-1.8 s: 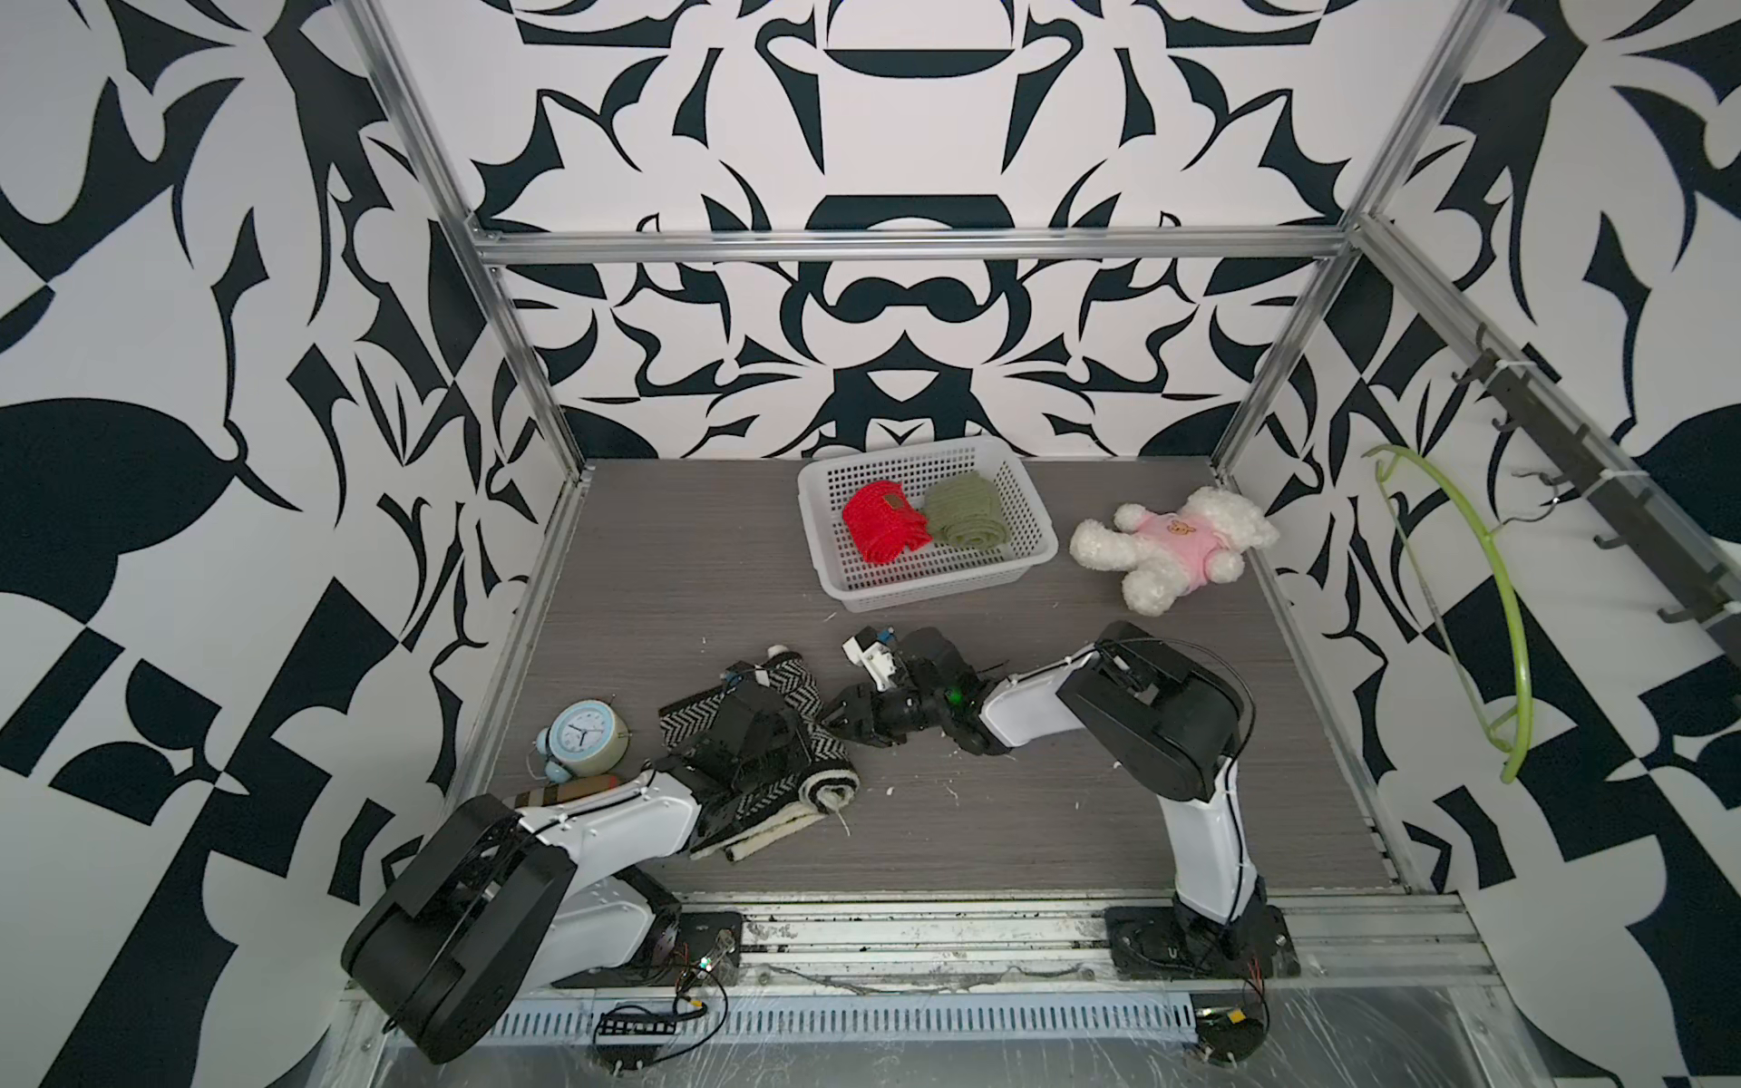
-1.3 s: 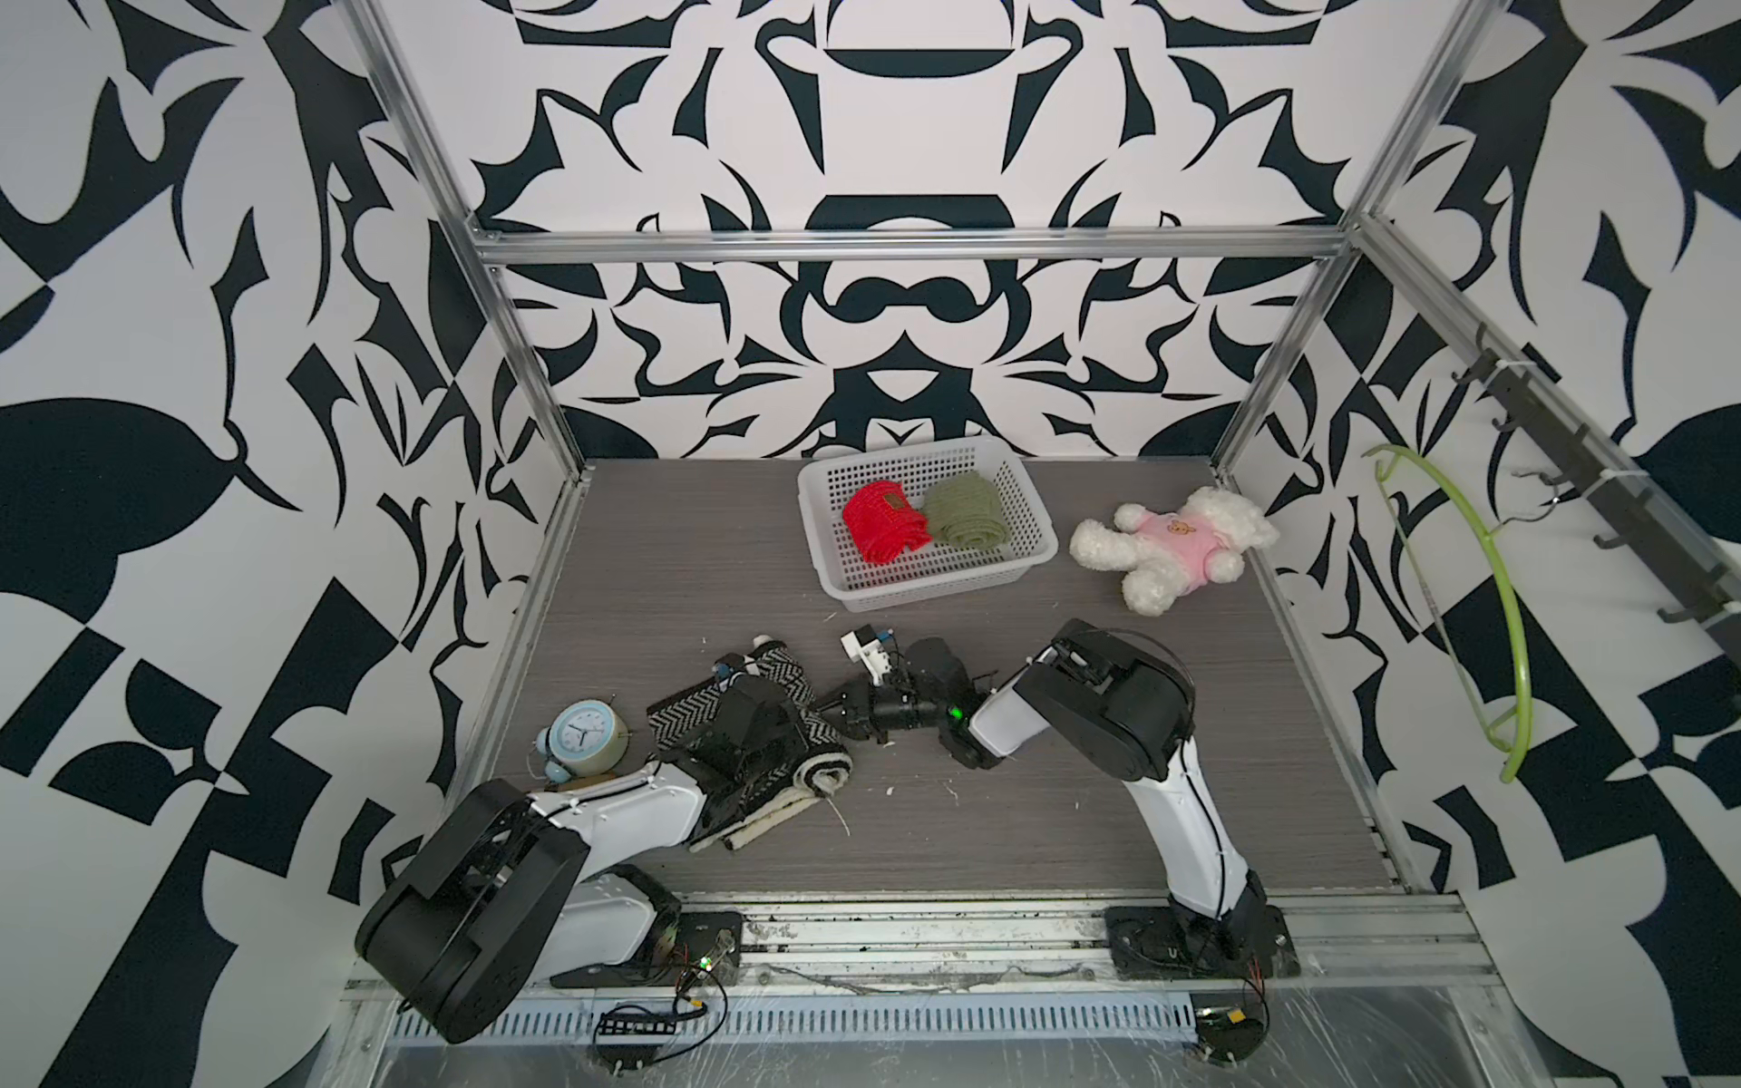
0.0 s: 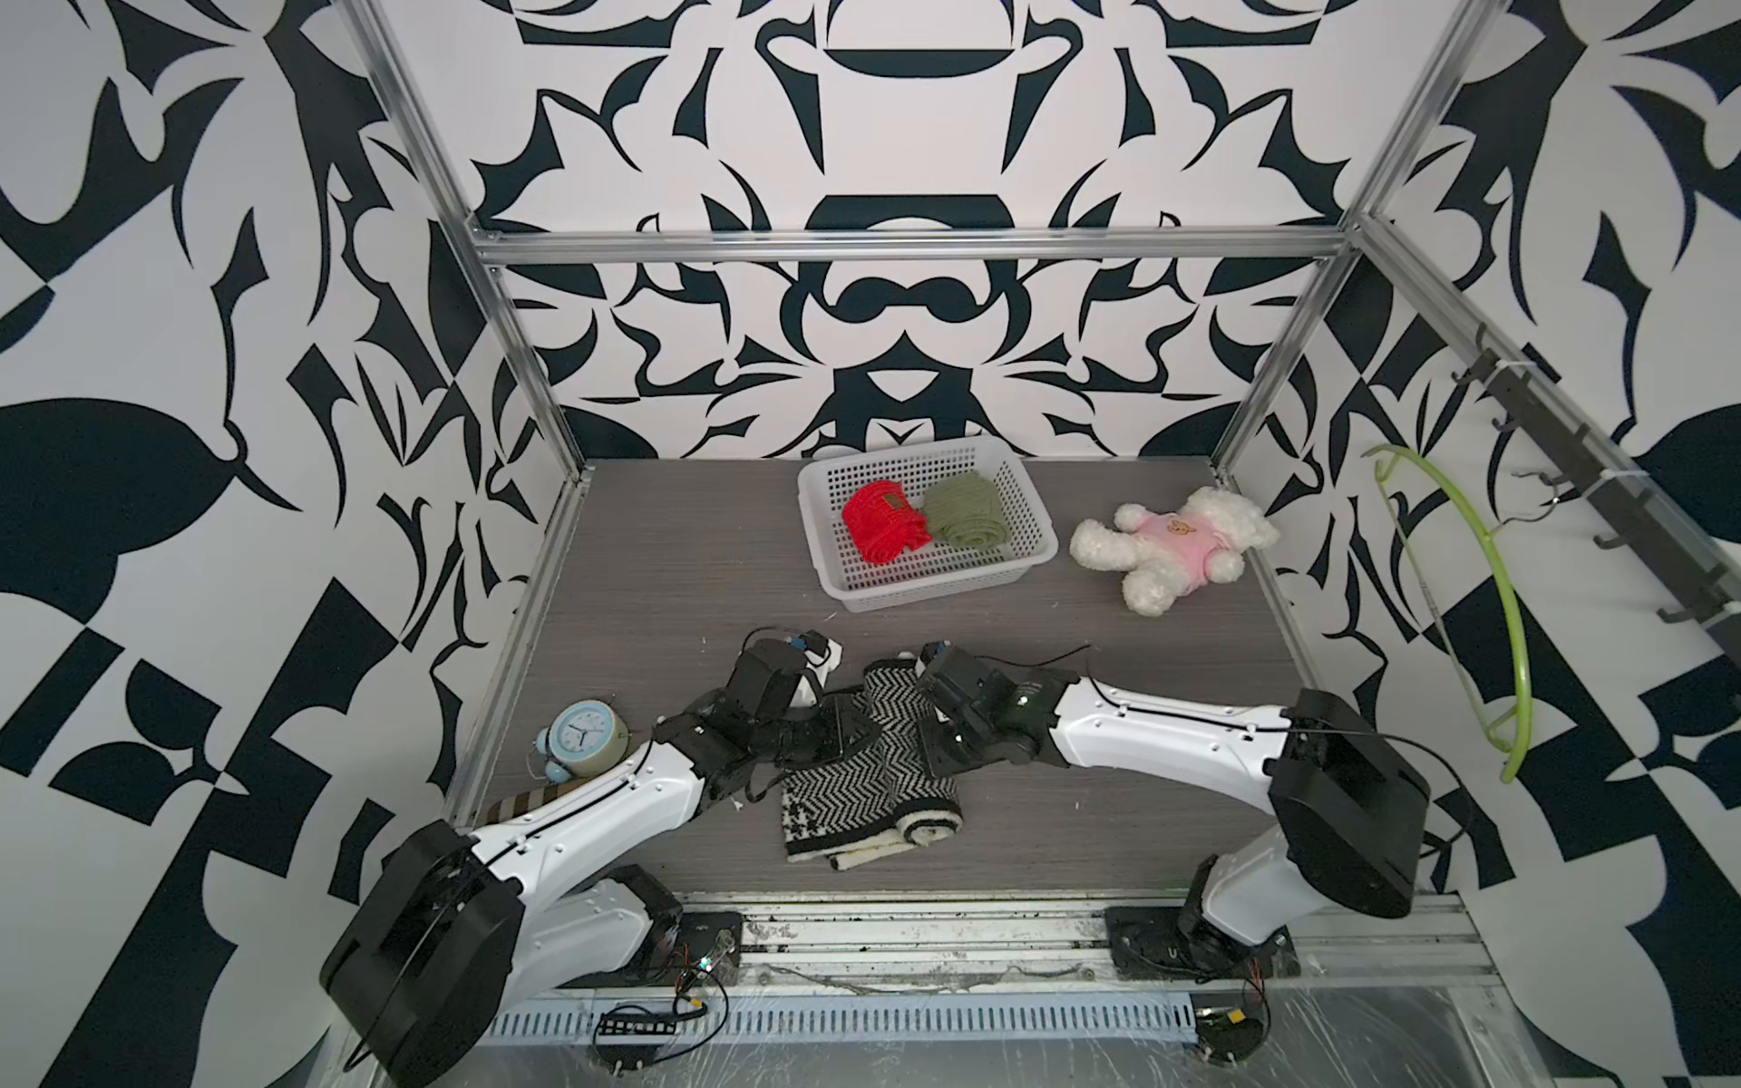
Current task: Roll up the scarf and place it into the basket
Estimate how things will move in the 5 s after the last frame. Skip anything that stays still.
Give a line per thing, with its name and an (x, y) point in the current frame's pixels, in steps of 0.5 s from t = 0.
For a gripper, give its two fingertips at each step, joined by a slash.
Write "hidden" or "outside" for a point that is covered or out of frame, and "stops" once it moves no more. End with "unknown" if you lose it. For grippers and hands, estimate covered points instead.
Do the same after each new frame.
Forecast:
black and white patterned scarf: (868, 762) (903, 762) (919, 756) (922, 745) (906, 743) (887, 743) (873, 734) (838, 751) (853, 756) (879, 754) (879, 757)
robot's left gripper: (874, 728)/(874, 728) (896, 720)/(917, 714) (930, 761)/(933, 760) (915, 759)/(915, 759) (898, 756)/(898, 756) (892, 755)/(892, 755) (877, 751)/(877, 751) (830, 752)/(834, 750) (811, 746)/(842, 727) (855, 746)/(886, 730) (865, 753)/(865, 752)
robot's right gripper: (932, 755)/(934, 755) (982, 754)/(984, 754) (969, 740)/(971, 740) (982, 718)/(1002, 716) (964, 739)/(989, 736) (902, 749)/(926, 747) (884, 742)/(884, 742) (877, 764)/(879, 764) (899, 766)/(900, 766) (919, 751)/(921, 751) (914, 752)/(915, 751)

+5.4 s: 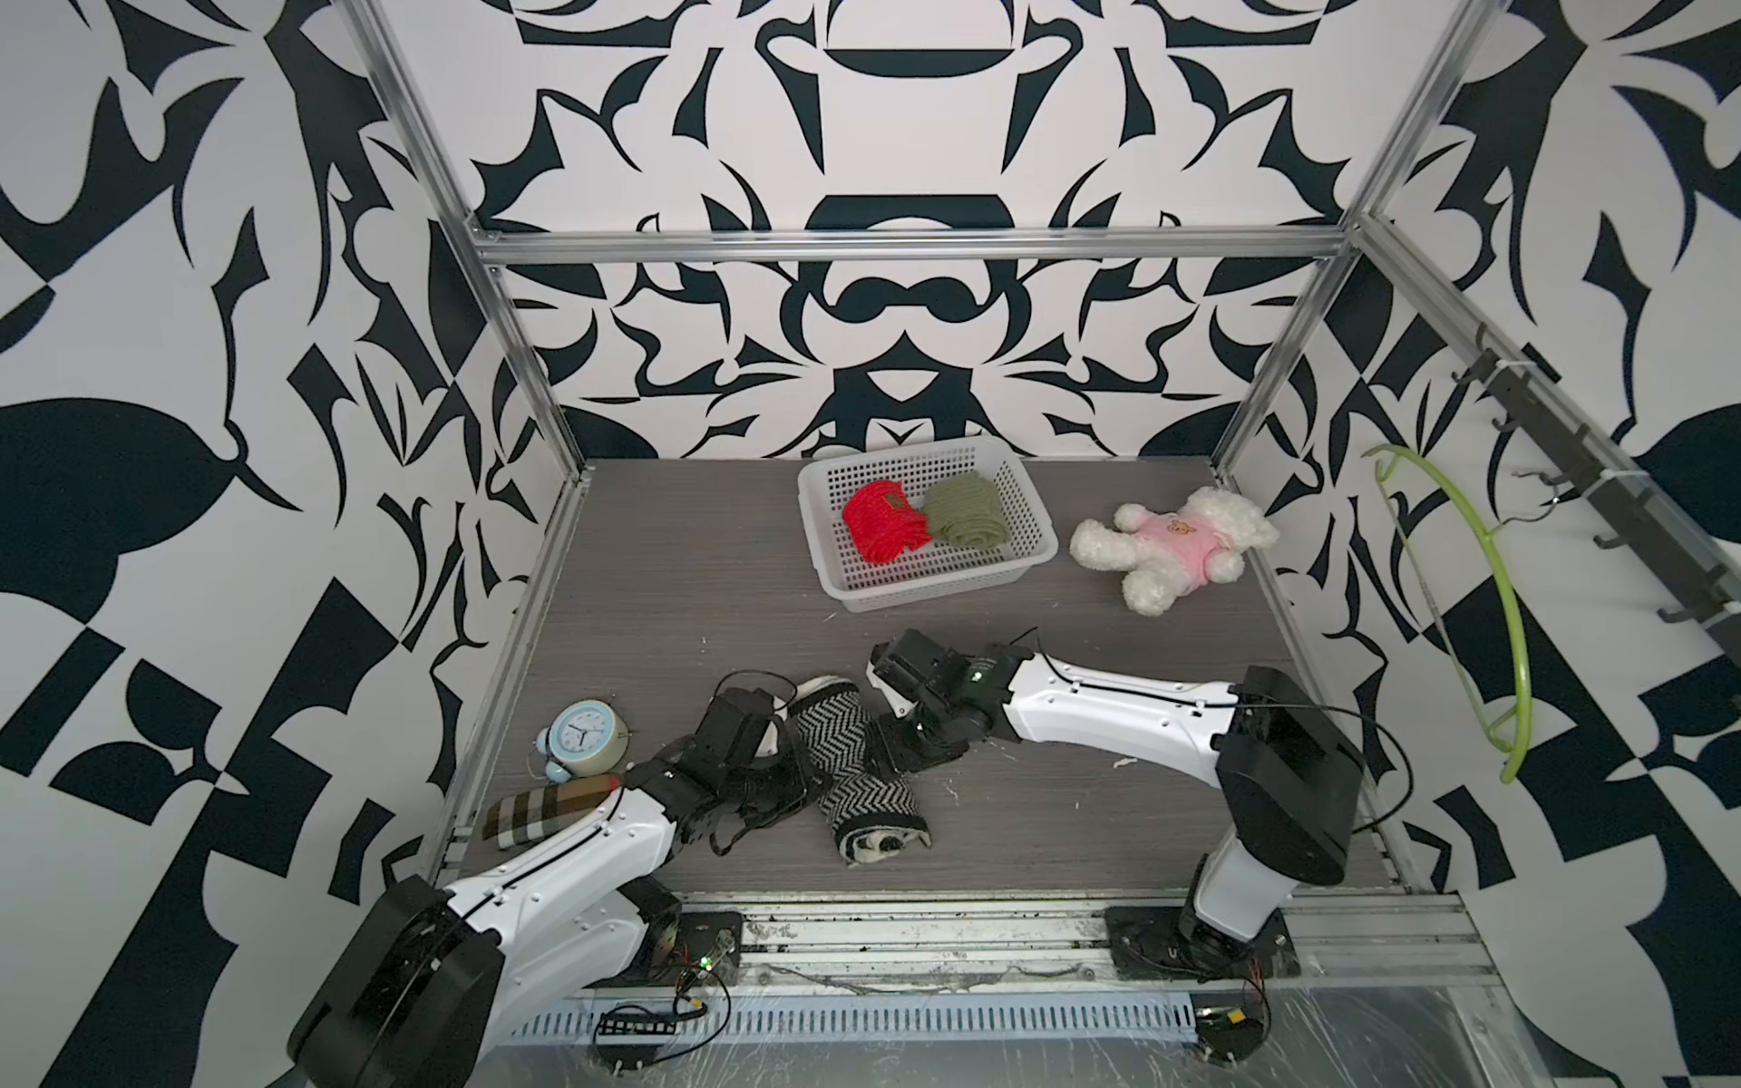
black and white patterned scarf: (857, 770) (849, 775) (838, 781) (822, 726) (838, 503) (850, 501) (866, 518) (870, 530) stops
robot's left gripper: (828, 781)/(829, 781) (823, 790)/(823, 789) (821, 791)/(821, 791) (759, 760)/(810, 726) (752, 731)/(804, 699) (747, 738)/(798, 703) (754, 734)/(803, 699) (756, 732)/(805, 697) (757, 732)/(805, 698) (757, 729)/(805, 695) (678, 645)/(740, 608)
robot's right gripper: (874, 770)/(910, 758) (846, 799)/(881, 788) (844, 807)/(847, 806) (828, 750)/(835, 747) (836, 532)/(842, 532) (856, 507)/(860, 508) (863, 549)/(868, 550) (861, 560)/(886, 556) (864, 508)/(893, 501) (863, 519)/(864, 519) (852, 469)/(885, 466)

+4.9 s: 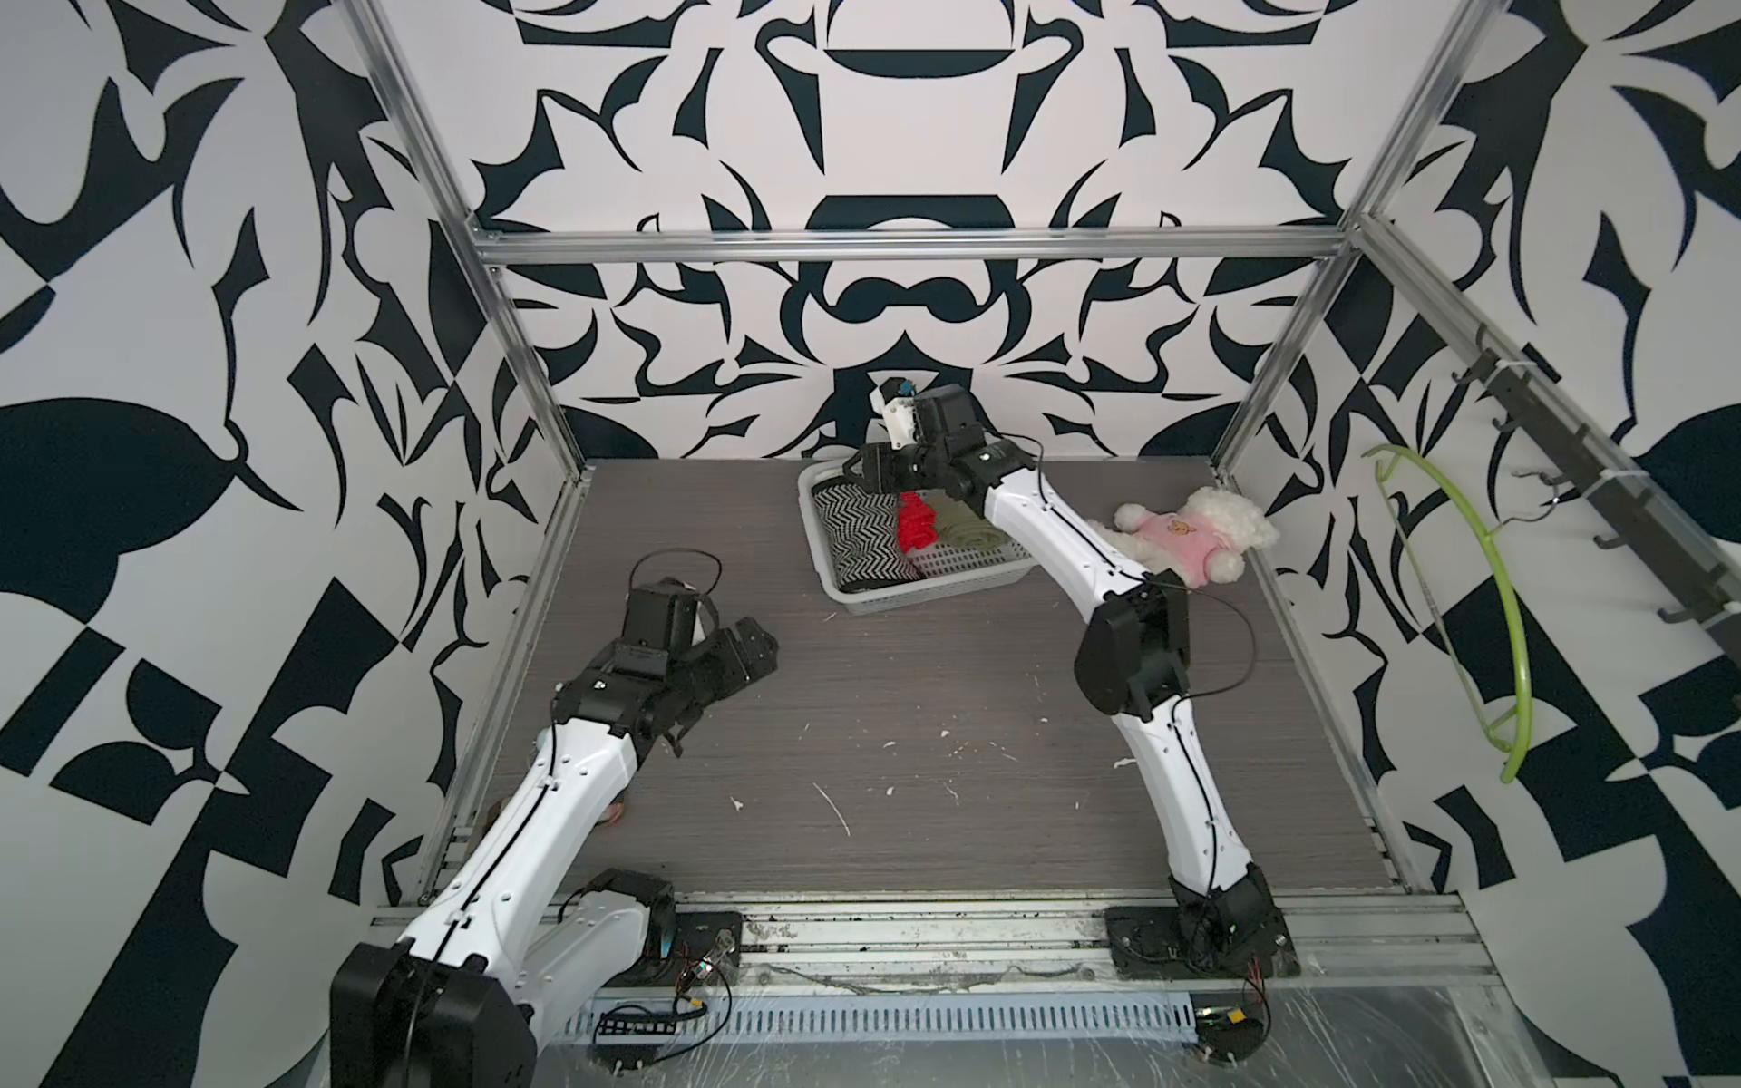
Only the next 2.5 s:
robot's left gripper: (719, 682)/(775, 648) (588, 651)/(655, 622) (631, 630)/(697, 616) (639, 618)/(704, 607) stops
robot's right gripper: (848, 478)/(870, 475) (946, 509)/(1006, 490) (1069, 633)/(1135, 621) (1108, 638)/(1174, 640) (1090, 637)/(1153, 636) (1087, 636)/(1149, 633)

